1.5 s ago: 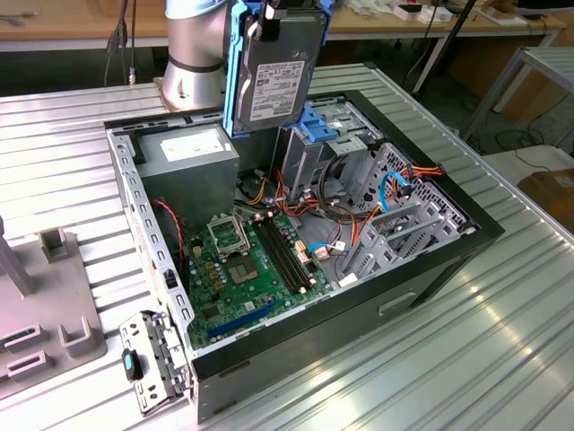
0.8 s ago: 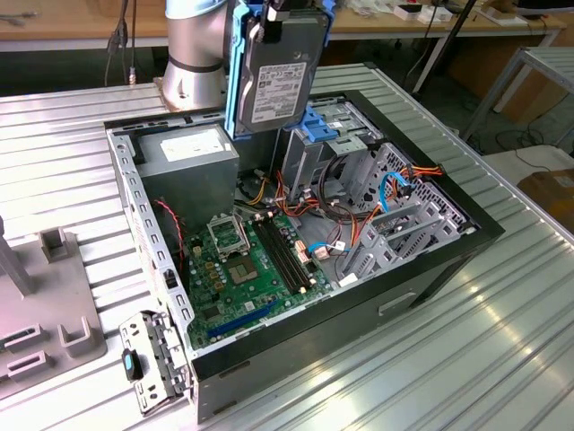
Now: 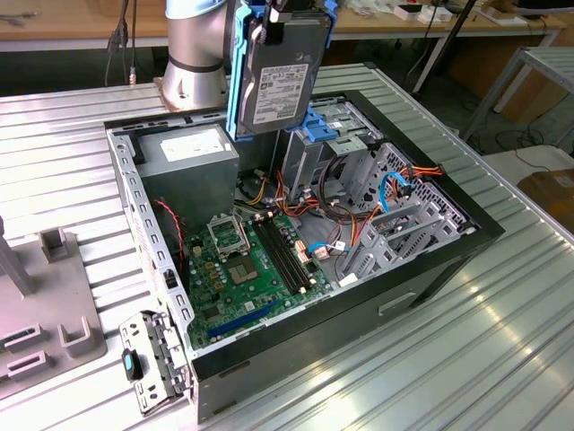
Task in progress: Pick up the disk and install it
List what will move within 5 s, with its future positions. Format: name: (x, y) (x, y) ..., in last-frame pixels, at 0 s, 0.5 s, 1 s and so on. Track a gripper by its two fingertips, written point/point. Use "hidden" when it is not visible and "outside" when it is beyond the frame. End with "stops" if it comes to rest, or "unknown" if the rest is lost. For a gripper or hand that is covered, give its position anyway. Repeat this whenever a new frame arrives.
hard disk in blue caddy: (281, 72) (283, 74) (285, 76) (287, 77) (289, 79) (290, 80) (291, 81) (292, 82) (292, 82) (294, 82) (301, 81)
gripper: (259, 29)/(272, 43) (260, 30)/(272, 43) (263, 31)/(275, 45) (265, 32)/(277, 45) (267, 34)/(280, 48) (271, 38)/(284, 52) (272, 39)/(285, 53) (272, 40)/(285, 54) (272, 40)/(285, 54) (273, 40)/(286, 54) (283, 39)/(296, 53)

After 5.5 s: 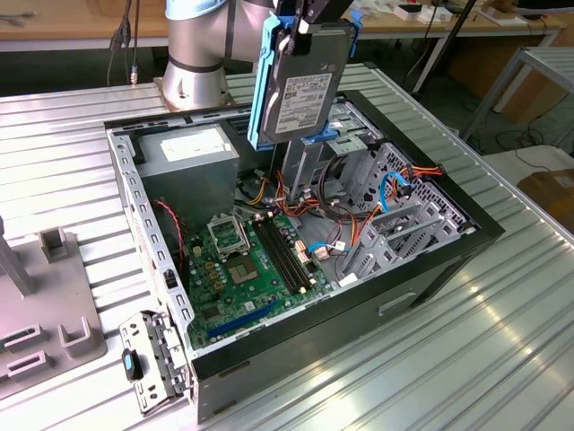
hard disk in blue caddy: (304, 81) (306, 81) (313, 80) (323, 80) (333, 79) (342, 78) (343, 78) (345, 78) (348, 79) (351, 80) (354, 81)
gripper: (285, 39)/(298, 53) (287, 39)/(300, 52) (291, 39)/(304, 52) (306, 38)/(319, 51) (321, 37)/(335, 50) (329, 37)/(342, 49) (330, 37)/(343, 49) (330, 37)/(344, 49) (330, 37)/(344, 49) (331, 37)/(344, 49) (338, 36)/(351, 49)

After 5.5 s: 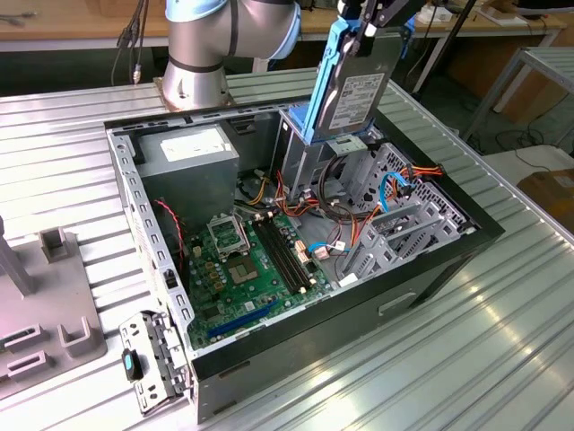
hard disk in blue caddy: (357, 82) (363, 89) (369, 95) (375, 102) (378, 105) (378, 105) (381, 108) (386, 113) (395, 123) (409, 139) (419, 151)
gripper: (343, 38)/(357, 51) (356, 49)/(370, 62) (365, 57)/(380, 71) (370, 61)/(385, 75) (370, 61)/(386, 75) (370, 61)/(386, 76) (372, 63)/(388, 77) (377, 68)/(394, 82) (388, 77)/(405, 92) (409, 95)/(427, 112) (421, 106)/(441, 124)

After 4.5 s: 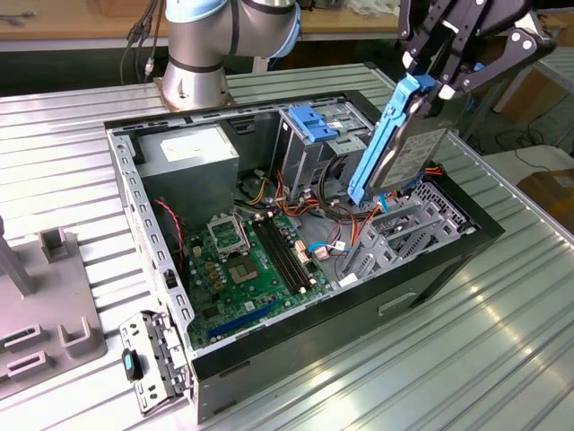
hard disk in blue caddy: (409, 139) (419, 151) (429, 156) (435, 158) (429, 170) (426, 174) stops
gripper: (409, 95)/(427, 112) (421, 106)/(441, 124) (430, 111)/(450, 129) (442, 110)/(461, 128) (430, 133)/(448, 150) stops

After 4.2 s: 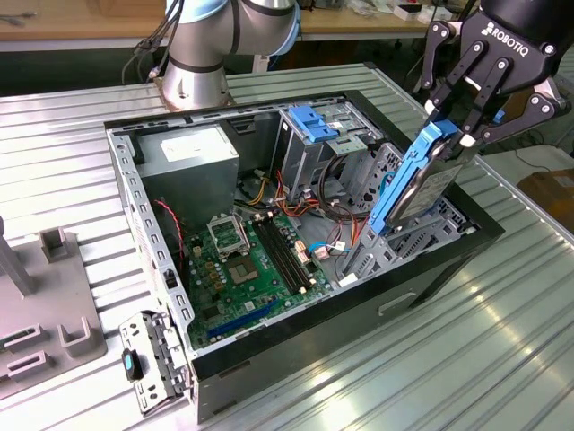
gripper: (428, 136)/(446, 153) (429, 136)/(446, 153) (429, 136)/(447, 153) (433, 135)/(451, 152) (432, 134)/(450, 151) (433, 137)/(450, 154) (431, 142)/(448, 158) (427, 148)/(444, 164) stops

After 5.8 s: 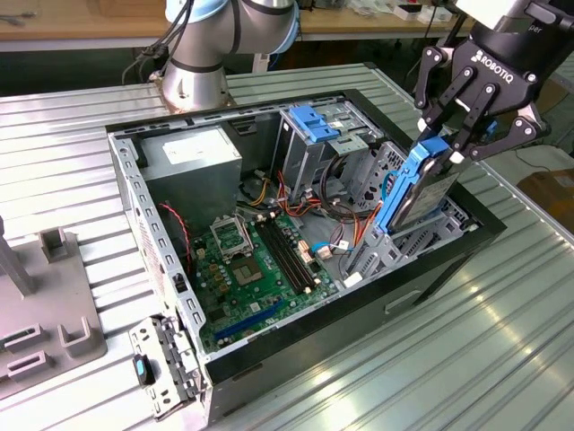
hard disk in blue caddy: (423, 188) (420, 193) (417, 199) (414, 205) (411, 209) (403, 223) (393, 243) stops
gripper: (417, 151)/(434, 168) (416, 153)/(433, 170) (411, 165)/(427, 181) (406, 174)/(421, 191) (403, 180)/(418, 196) (401, 177)/(421, 198) stops

